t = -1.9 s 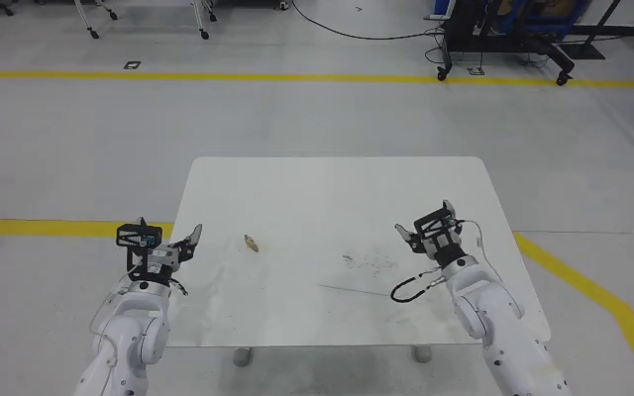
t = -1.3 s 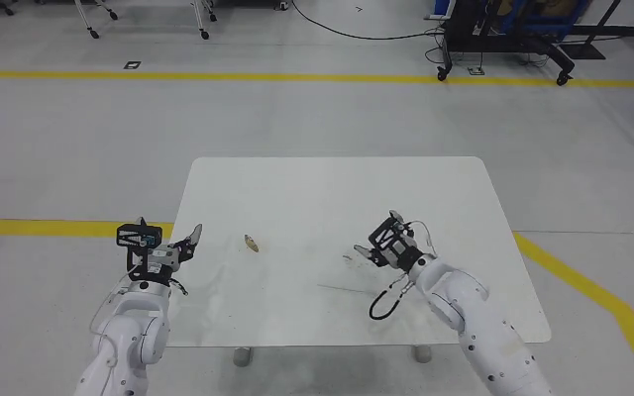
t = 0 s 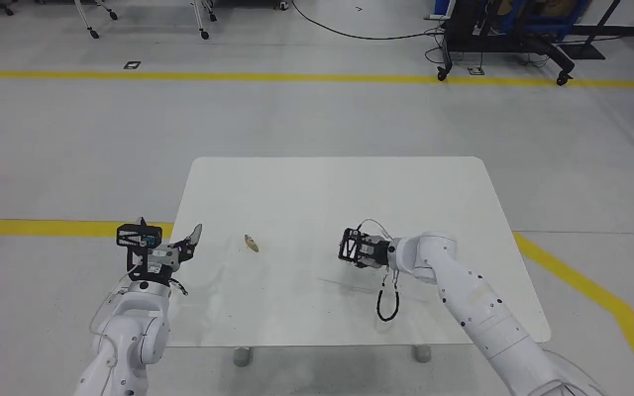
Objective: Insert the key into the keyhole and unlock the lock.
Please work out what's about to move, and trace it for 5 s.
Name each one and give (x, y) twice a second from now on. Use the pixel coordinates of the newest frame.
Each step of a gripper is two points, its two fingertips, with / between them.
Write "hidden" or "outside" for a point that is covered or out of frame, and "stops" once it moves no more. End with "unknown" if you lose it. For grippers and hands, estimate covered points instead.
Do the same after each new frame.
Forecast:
small silver key: (347, 257) (342, 247) (328, 240) (321, 233) (315, 228) (305, 231) (300, 231) (298, 230) (294, 228) (296, 246) (301, 264)
robot's left gripper: (143, 220)/(207, 228) (143, 220)/(207, 228) (143, 220)/(207, 228) (101, 216)/(176, 218) (253, 219)/(268, 242) (285, 220)/(277, 235) (296, 228)/(295, 234) (297, 234)/(297, 235) (291, 231)/(291, 231) (286, 237)/(286, 237) (301, 268)/(301, 268)
robot's right gripper: (341, 249)/(341, 249) (340, 245)/(340, 244) (329, 234)/(329, 233) (326, 228)/(326, 228) (320, 221)/(320, 221) (312, 222)/(312, 222) (303, 223)/(303, 223) (303, 225)/(303, 225) (301, 237)/(299, 226) (310, 250)/(312, 228) (316, 274)/(313, 254)

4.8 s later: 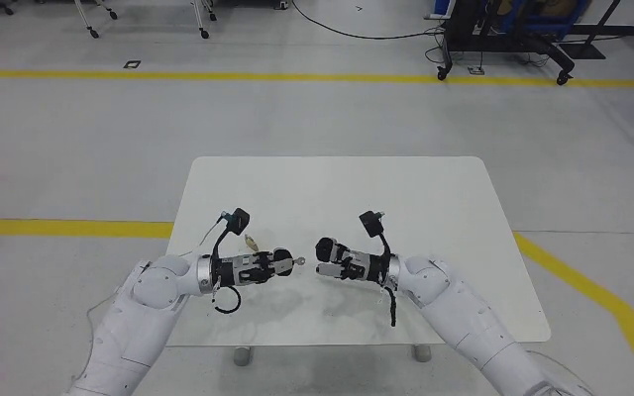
small silver key: (298, 261) (303, 266) (304, 266) (324, 254) (344, 241) (361, 231) stops
robot's left gripper: (295, 264)/(295, 264) (303, 269)/(303, 269) (299, 264)/(300, 266) (241, 219)/(263, 256) (220, 207)/(250, 244) (232, 202)/(249, 254) (246, 217)/(247, 265) (251, 228)/(249, 258) (254, 243)/(254, 244) (257, 241)/(257, 242) (261, 244)/(261, 245)
robot's right gripper: (319, 271)/(317, 246) (305, 272)/(304, 263) (305, 267)/(305, 267) (350, 236)/(350, 236) (364, 233)/(364, 233) stops

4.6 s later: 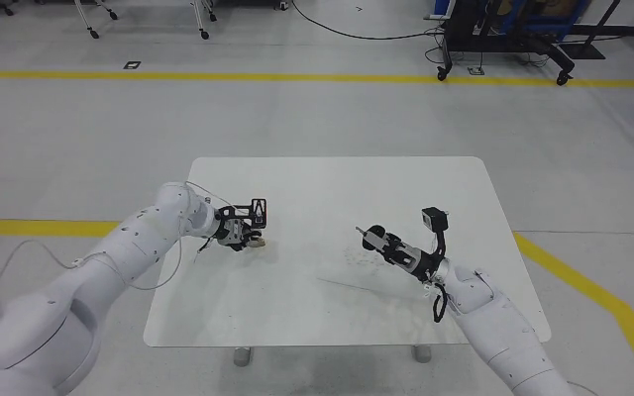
small silver key: (361, 231) (361, 231) (361, 231) (361, 231) (354, 225) (337, 204) (329, 203) (343, 195) (344, 199) (338, 206) (337, 220)
brass padlock: (255, 243) (257, 245) (257, 246) (269, 232) (277, 223) (290, 211) (307, 208) (303, 190) (306, 187) (312, 192) (317, 201)
robot's left gripper: (258, 242)/(258, 244) (261, 243)/(261, 247) (261, 243)/(261, 249) (264, 235)/(264, 236) (279, 224)/(279, 225) (301, 204)/(301, 204) (313, 201)/(313, 200) (310, 182)/(310, 181) (314, 173)/(314, 172) (316, 182)/(316, 181) (323, 198)/(323, 197)
robot's right gripper: (364, 233)/(364, 233) (364, 233)/(364, 233) (364, 233)/(364, 233) (364, 233)/(364, 233) (362, 233)/(362, 232) (337, 202)/(337, 202) (332, 206)/(332, 206) (346, 198)/(346, 198) (351, 206)/(352, 205) (339, 207)/(339, 206) (342, 223)/(342, 223)

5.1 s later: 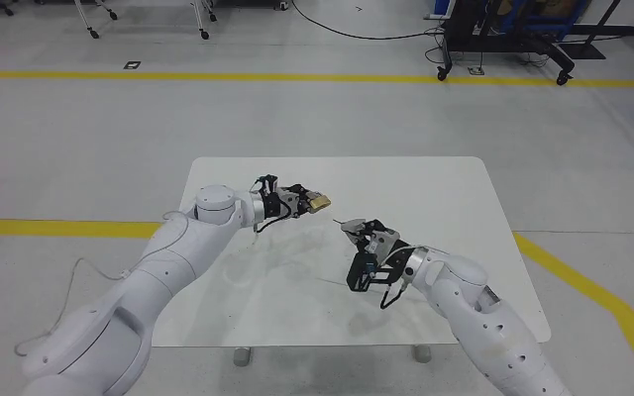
small silver key: (339, 223) (334, 228) (335, 219) (335, 216) (334, 216) (334, 214) (334, 213) stops
robot's right gripper: (342, 224)/(342, 224) (336, 229)/(336, 229) (337, 220)/(337, 220) (337, 218)/(337, 218) (336, 217)/(336, 217) (338, 216)/(338, 216) (342, 213)/(342, 213) (339, 213)/(339, 212) stops

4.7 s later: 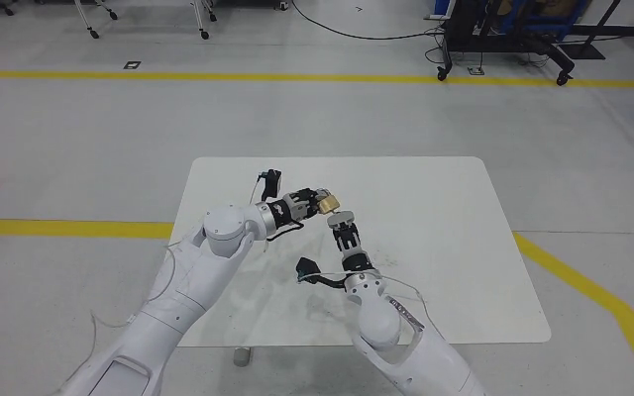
robot's left gripper: (332, 196)/(332, 195) (333, 197)/(333, 196) (330, 193)/(330, 193) (323, 188)/(323, 187) (319, 186)/(319, 186) (323, 194)/(323, 193) (327, 202)/(328, 201) (321, 189)/(321, 189) stops
robot's right gripper: (337, 212)/(337, 212) (338, 208)/(338, 207) (333, 231)/(333, 202) (334, 241)/(338, 202) (333, 262)/(336, 239) (325, 234)/(326, 234) (324, 228)/(324, 227) (325, 225)/(326, 221) (325, 224)/(338, 202) (330, 210)/(331, 210) (334, 208)/(335, 207)

